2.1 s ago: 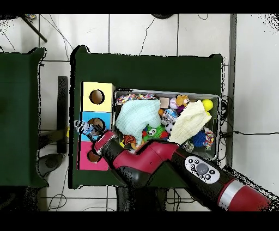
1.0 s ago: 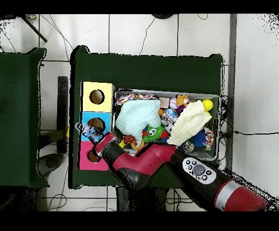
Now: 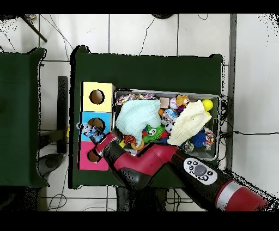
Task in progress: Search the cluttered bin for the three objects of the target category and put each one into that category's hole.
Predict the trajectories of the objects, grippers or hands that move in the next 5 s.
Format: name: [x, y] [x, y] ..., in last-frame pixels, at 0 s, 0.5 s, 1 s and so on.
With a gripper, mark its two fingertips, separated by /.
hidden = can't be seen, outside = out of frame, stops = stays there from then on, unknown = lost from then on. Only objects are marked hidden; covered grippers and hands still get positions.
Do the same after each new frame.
blue-grey spotted plush toy: [89, 130] [90, 130] [90, 130] [95, 127] [99, 127] stops
gripper: [92, 133]/[96, 128] [92, 133]/[97, 128] [92, 133]/[97, 128] [90, 133]/[97, 126] [90, 132]/[97, 125] [90, 132]/[97, 125] [96, 126]/[104, 121] [102, 123]/[110, 118] [106, 120]/[115, 116] [122, 116]/[131, 115] [140, 116]/[148, 117]

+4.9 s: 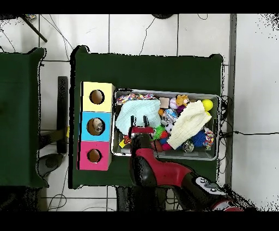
gripper: [137, 116]/[146, 116] [155, 116]/[164, 117] [162, 118]/[170, 120] [162, 120]/[170, 122] [160, 125]/[168, 127] [158, 128]/[166, 130] [158, 128]/[167, 130] [161, 126]/[169, 128] [165, 122]/[173, 124] [167, 119]/[175, 121] [167, 119]/[175, 121]

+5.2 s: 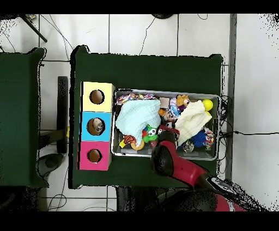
gripper: [166, 120]/[174, 122] [163, 120]/[171, 122] [165, 121]/[172, 123] [169, 122]/[177, 125] [171, 122]/[179, 125] [173, 119]/[181, 121] [174, 119]/[182, 121] [173, 119]/[181, 121] [167, 119]/[175, 120] [166, 119]/[174, 120] [164, 119]/[172, 120]

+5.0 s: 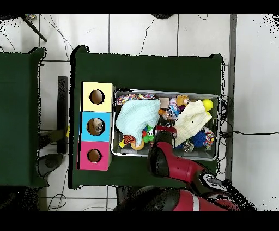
gripper: [164, 119]/[172, 120] [161, 119]/[169, 120] [164, 119]/[173, 121] [167, 122]/[175, 123] [167, 122]/[175, 123] [167, 122]/[175, 123] [167, 121]/[175, 122] [166, 119]/[174, 120] [162, 117]/[170, 117] [157, 112]/[165, 112] [159, 110]/[167, 109]

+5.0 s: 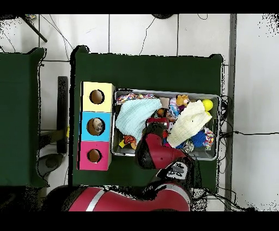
gripper: [159, 110]/[167, 109] [164, 113]/[171, 112] [164, 115]/[172, 114] [165, 115]/[173, 114] [170, 116]/[177, 116] [172, 117]/[179, 116] [174, 117]/[182, 116] [173, 116]/[180, 114] [173, 115]/[180, 114] [173, 115]/[180, 114] [171, 113]/[179, 111]

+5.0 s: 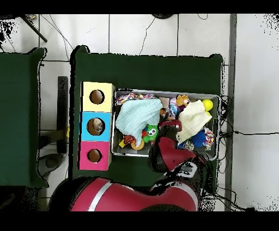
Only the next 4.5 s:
gripper: [171, 113]/[179, 111] [169, 111]/[177, 110] [167, 112]/[174, 110] [165, 113]/[172, 111] [163, 114]/[170, 111] [158, 114]/[165, 112] [158, 115]/[165, 112] [162, 114]/[169, 112] [167, 113]/[174, 113] [171, 114]/[179, 114]

